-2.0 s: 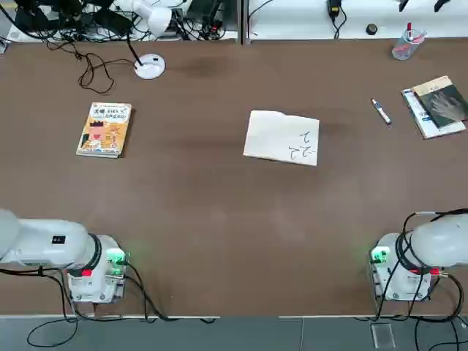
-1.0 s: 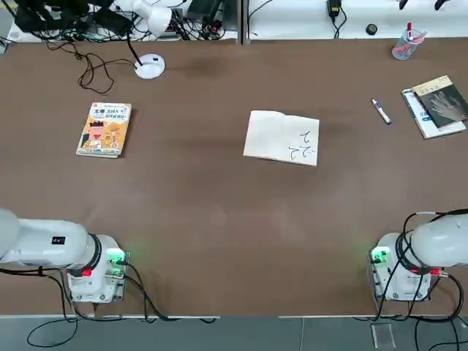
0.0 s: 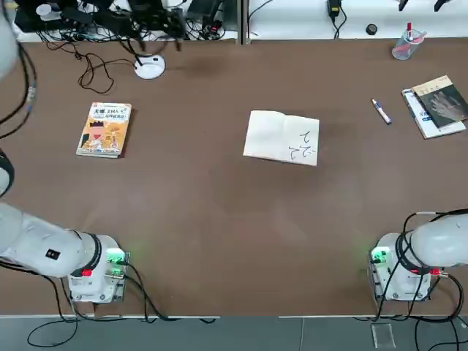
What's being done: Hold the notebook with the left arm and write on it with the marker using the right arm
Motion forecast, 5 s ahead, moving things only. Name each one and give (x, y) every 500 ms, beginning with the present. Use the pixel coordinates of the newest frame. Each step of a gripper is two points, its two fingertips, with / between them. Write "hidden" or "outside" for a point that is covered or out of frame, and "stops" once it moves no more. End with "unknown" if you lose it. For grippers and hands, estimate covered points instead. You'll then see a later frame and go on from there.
left gripper: (144, 50)/(179, 50) (182, 66)/(216, 63) (212, 84)/(244, 80) (226, 96)/(255, 93) (230, 102)/(258, 98) (233, 107)/(259, 105) (237, 114)/(262, 111) (239, 119)/(264, 116) (241, 121)/(266, 118) stops
right gripper: (401, 10)/(436, 11) (401, 10)/(436, 11) (400, 11)/(435, 11) (398, 11)/(433, 12) (397, 12)/(432, 12) (396, 12)/(431, 12) (396, 12)/(431, 12) (396, 11)/(430, 11) (395, 13)/(429, 13) (393, 15)/(427, 15) (392, 15)/(426, 15)

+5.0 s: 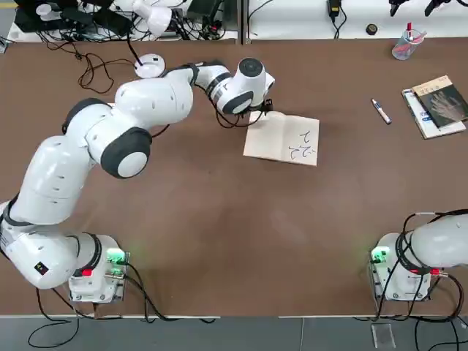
left gripper: (243, 118)/(265, 116) (244, 119)/(266, 116) (243, 120)/(265, 118) (243, 121)/(264, 119) (245, 121)/(263, 119) (251, 120)/(259, 119) stops
right gripper: (392, 15)/(426, 15) (392, 15)/(426, 15) (392, 16)/(426, 16) (392, 16)/(426, 16) (392, 16)/(426, 16) (390, 17)/(423, 17) (389, 28)/(421, 26) (394, 44)/(421, 39) (393, 62)/(411, 53) (386, 85)/(387, 76) (384, 94)/(385, 87)

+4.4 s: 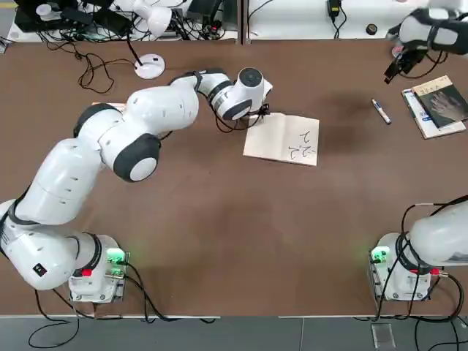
right gripper: (387, 83)/(387, 74) (384, 92)/(386, 85) (382, 102)/(384, 95) (380, 112)/(383, 106) (379, 115)/(383, 108) (379, 118)/(383, 109) (379, 120)/(383, 111) (378, 121)/(383, 112) (380, 119)/(384, 112) (382, 117)/(386, 111) (384, 115)/(387, 111)

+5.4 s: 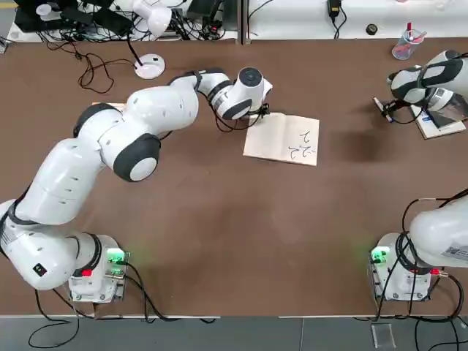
white and blue marker: (382, 110) (377, 113) (356, 114) (343, 106) (334, 102) (326, 96) (318, 91) (312, 93) (309, 101) (307, 107) (307, 112)
right gripper: (383, 115)/(386, 111) (375, 117)/(380, 114) (354, 118)/(360, 117) (340, 111)/(345, 111) (330, 105)/(335, 107) (321, 101)/(325, 103) (311, 97)/(314, 100) (303, 98)/(306, 102) (299, 108)/(302, 112) (298, 113)/(300, 118) (297, 117)/(298, 122)

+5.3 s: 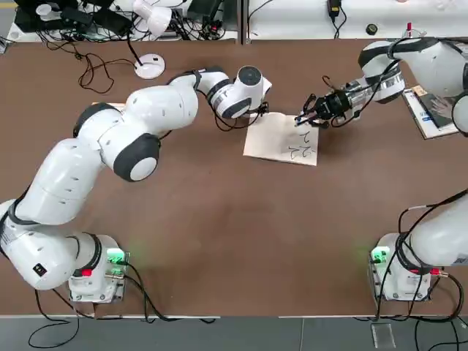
white and blue marker: (306, 115) (307, 121) (307, 126) (308, 130) (308, 131) (308, 133) (308, 134) (307, 134) (307, 135) stops
right gripper: (296, 120)/(298, 125) (297, 126)/(298, 131) (297, 131)/(299, 136) (298, 135)/(299, 139) (299, 136)/(300, 141) (299, 138)/(300, 143) (298, 139)/(300, 143) (298, 139)/(299, 144) (297, 140)/(299, 145) stops

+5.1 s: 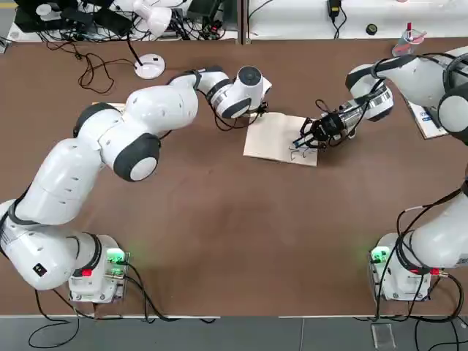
white and blue marker: (304, 137) (304, 137) (304, 137) (303, 136) (303, 135) (303, 133) (303, 131) (303, 130) (305, 129) (309, 128) (310, 127)
right gripper: (295, 143)/(296, 147) (294, 142)/(296, 147) (294, 142)/(296, 146) (294, 141)/(295, 146) (293, 140)/(295, 144) (293, 138)/(295, 142) (293, 136)/(295, 141) (294, 135)/(295, 140) (296, 134)/(297, 139) (299, 133)/(301, 137) (301, 132)/(303, 137)

